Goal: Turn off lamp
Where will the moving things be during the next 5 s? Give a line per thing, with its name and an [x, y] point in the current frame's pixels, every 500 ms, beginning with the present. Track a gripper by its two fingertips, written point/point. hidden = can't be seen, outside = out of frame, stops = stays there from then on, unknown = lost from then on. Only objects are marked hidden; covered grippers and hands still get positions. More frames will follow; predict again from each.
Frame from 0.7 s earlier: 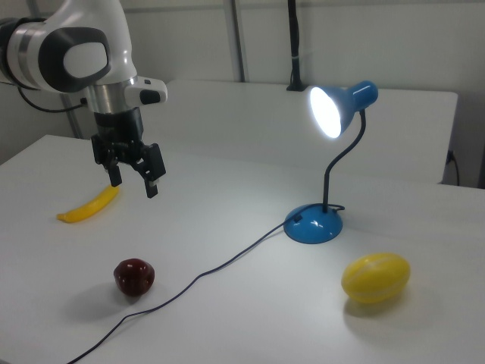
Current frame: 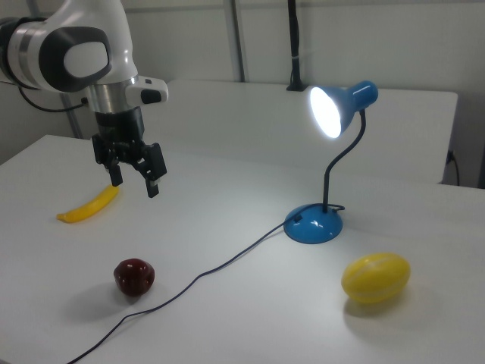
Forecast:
gripper: [152, 196]/[120, 187] [147, 198]/[127, 192] [145, 187]/[145, 187] [191, 184]/[190, 184] [245, 190]/[245, 189] [284, 201]/[283, 201] [302, 205]/[302, 205] [307, 214]/[307, 214] [304, 213]/[304, 213] [302, 218]/[301, 217] [294, 222]/[294, 222]

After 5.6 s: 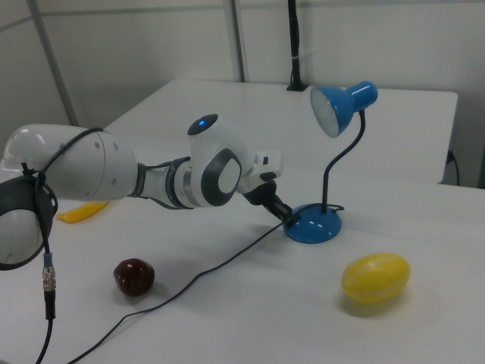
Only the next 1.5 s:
gripper: [291, 225]/[291, 225] [267, 207]/[267, 206] [195, 202]/[194, 201] [131, 214]/[112, 210]

